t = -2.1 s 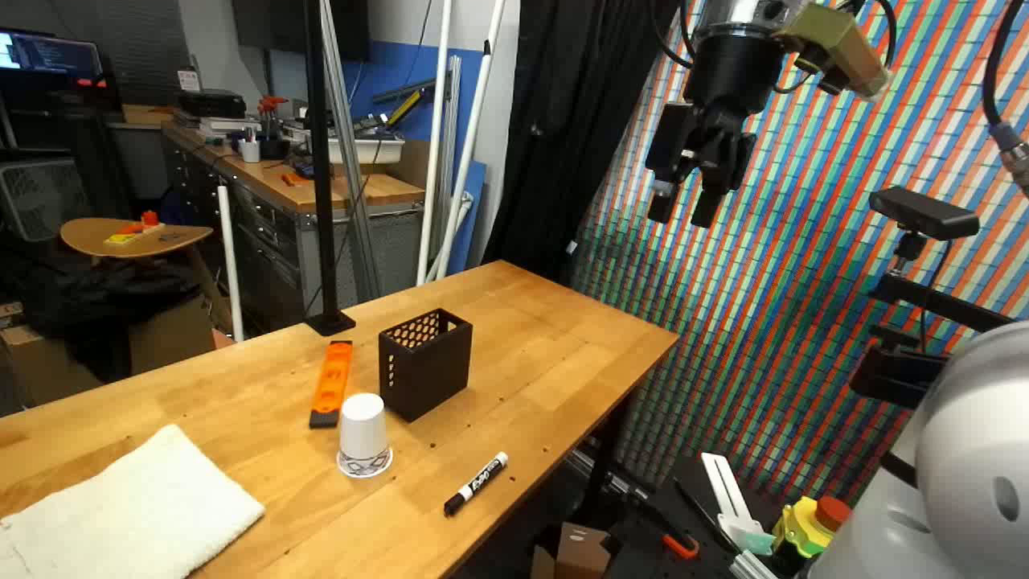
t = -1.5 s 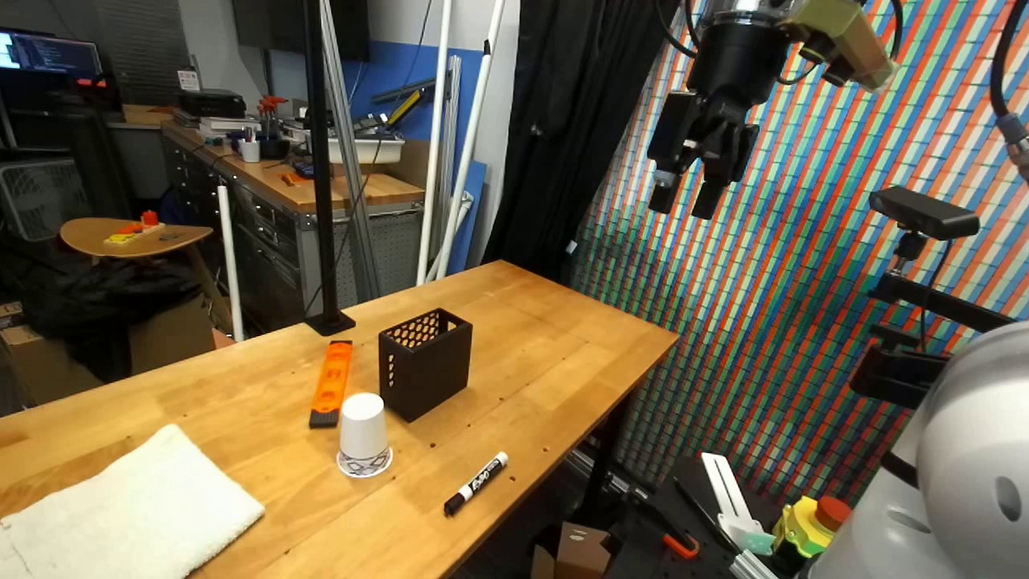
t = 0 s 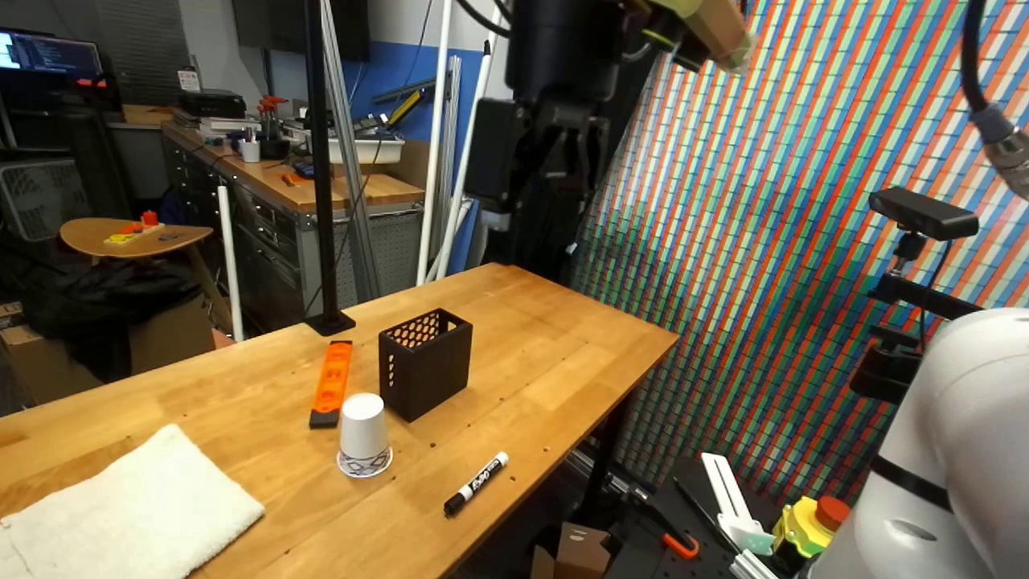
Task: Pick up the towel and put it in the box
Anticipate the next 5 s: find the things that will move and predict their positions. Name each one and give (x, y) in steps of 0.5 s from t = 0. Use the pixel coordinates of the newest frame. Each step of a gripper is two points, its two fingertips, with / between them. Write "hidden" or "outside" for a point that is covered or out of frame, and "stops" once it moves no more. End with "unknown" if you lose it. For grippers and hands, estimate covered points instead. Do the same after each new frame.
gripper: (562, 243)/(505, 260) (401, 258)/(325, 289) (284, 264)/(204, 303) (178, 275)/(95, 329) (131, 335)/(56, 396) (133, 393)/(65, 456) (124, 436)/(58, 503) (146, 445)/(89, 509) (153, 467)/(99, 535) (145, 475)/(100, 532) (127, 487)/(113, 505)

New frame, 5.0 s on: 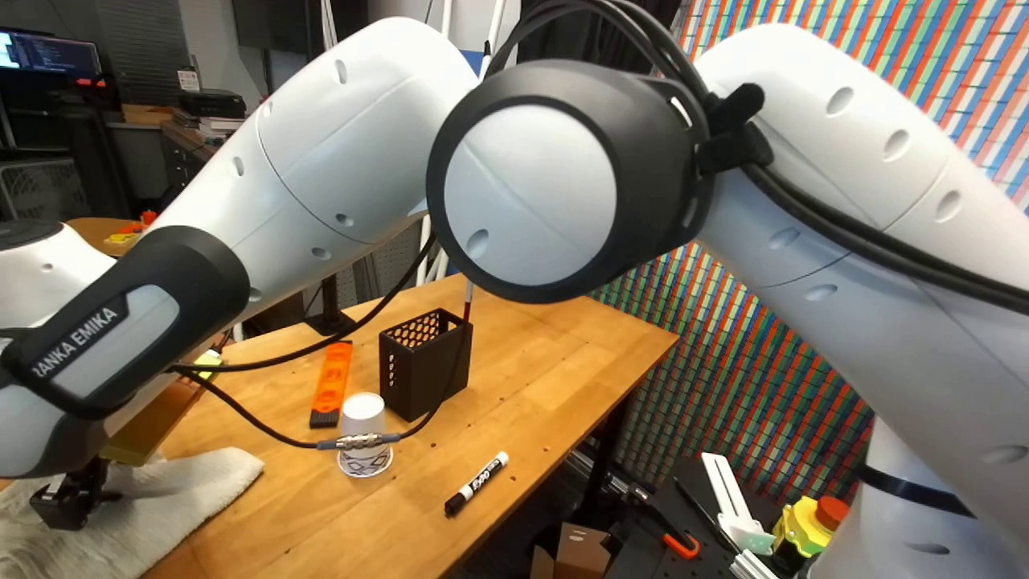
white towel: (114, 521) (114, 509) (141, 452) (196, 359) (299, 281) (396, 251) (438, 251) (435, 272) (429, 287) (427, 298) (426, 310)
gripper: (127, 487)/(113, 505) (131, 484)/(131, 484) (145, 429)/(145, 429) (181, 340)/(181, 340) (299, 262)/(299, 262) (403, 235)/(403, 235) (445, 235)/(445, 235) (436, 260)/(436, 260) (433, 274)/(432, 275) (425, 295)/(425, 295) (419, 313)/(419, 313)

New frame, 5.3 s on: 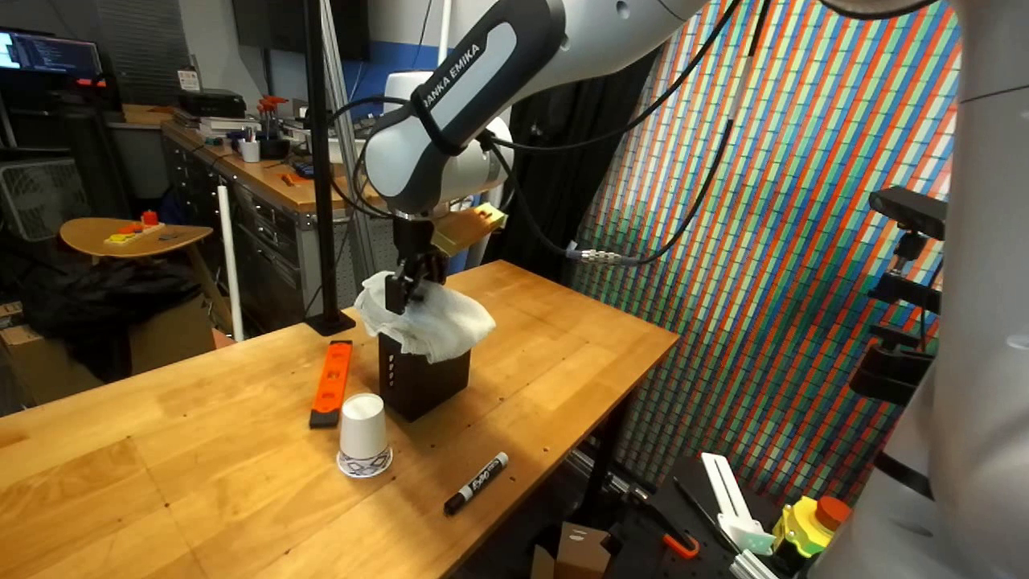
white towel: (426, 317) (426, 327) (425, 338) (425, 348) (426, 351) (427, 354) (428, 358) (418, 354) stops
gripper: (420, 313)/(420, 313) (436, 337)/(436, 337) (433, 347)/(432, 347) (419, 347)/(419, 348) (417, 356)/(416, 357) (422, 370)/(422, 370) (432, 372)/(431, 373) (451, 326)/(435, 336) (472, 279)/(446, 294) (457, 279)/(445, 287) (432, 290)/(431, 291)

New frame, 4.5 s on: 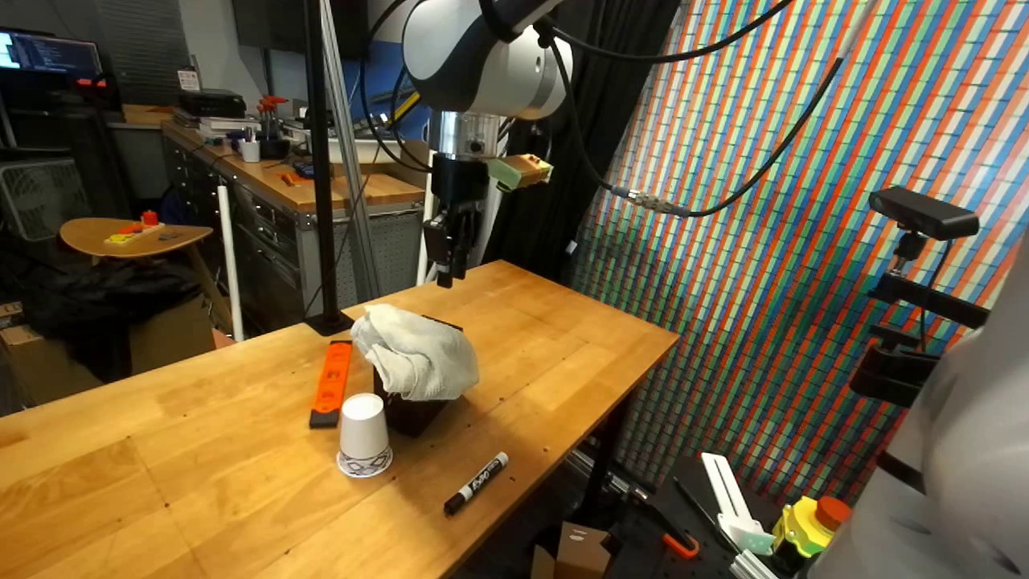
white towel: (415, 352) (415, 352) (415, 352) (415, 353) (421, 356) (436, 361) (436, 361) (412, 361) (383, 362) stops
black perforated box: (418, 380) (418, 380) (418, 380) (418, 380) (420, 380) (425, 382) (423, 383) (406, 386) (386, 391) stops
white paper cup: (363, 436) (363, 436) (363, 436) (363, 436) (363, 436) (363, 436) (363, 436) (356, 441) (346, 447) stops
gripper: (459, 278)/(445, 287) (433, 290)/(433, 290) (423, 296)/(423, 296) (427, 316)/(427, 317) (426, 344)/(426, 345) (432, 362)/(431, 362) (436, 370)/(436, 370) (406, 378)/(406, 378) (377, 379)/(376, 379) (391, 338)/(390, 338) (424, 298)/(423, 298)

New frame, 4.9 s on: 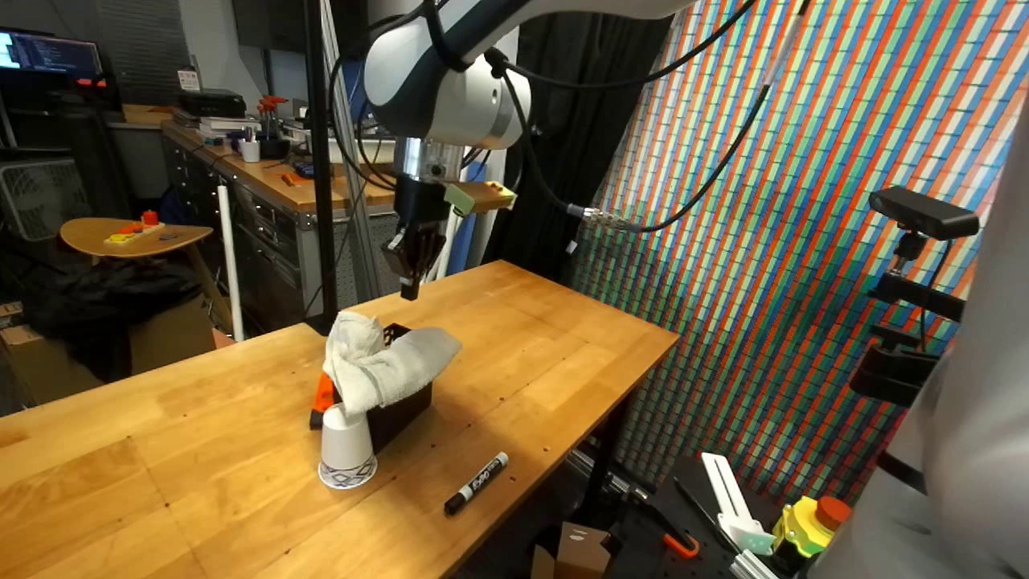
white towel: (384, 362) (384, 362) (384, 362) (384, 362) (383, 362) (380, 362) (376, 359) (371, 355) (367, 348) (365, 345) (368, 354)
gripper: (410, 299)/(410, 299) (463, 319)/(462, 320) (475, 342)/(474, 342) (476, 363)/(476, 363) (460, 374)/(459, 374) (452, 384)/(451, 384) (433, 360)/(433, 361) (416, 343)/(415, 343) (389, 329)/(389, 329) (374, 333)/(374, 333) (379, 349)/(379, 350)

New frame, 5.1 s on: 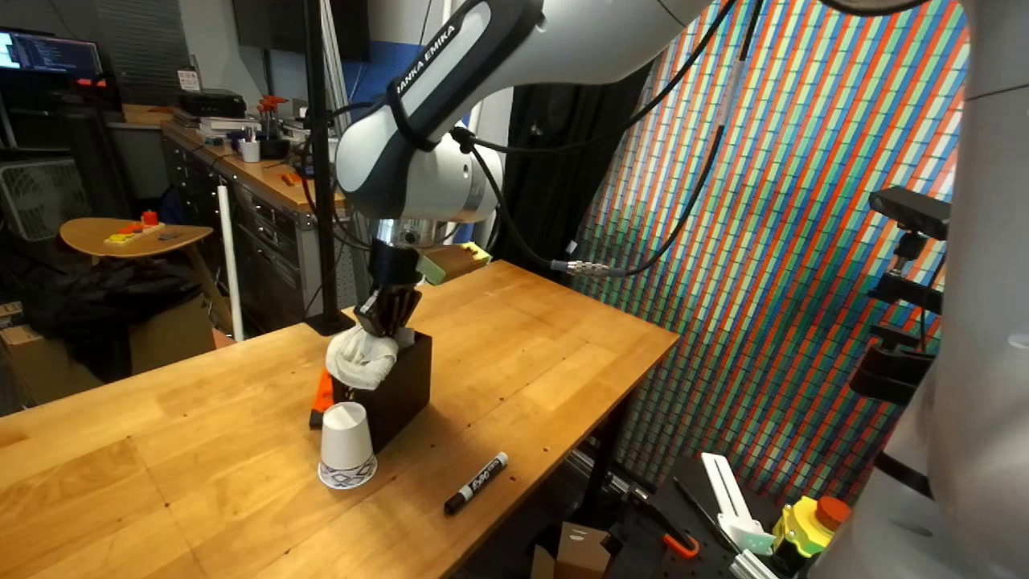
white towel: (368, 355) (386, 366) (404, 373) stops
black perforated box: (383, 389) (396, 388) (410, 394) stops
gripper: (382, 354)/(382, 355) (401, 396)/(401, 396) (419, 400)/(418, 401) (427, 334)/(427, 335) (443, 313)/(442, 314) (458, 341)/(458, 342) (456, 359)/(456, 359) (455, 369)/(455, 369) (446, 379)/(446, 379) (440, 383)/(439, 384) (425, 377)/(425, 377)

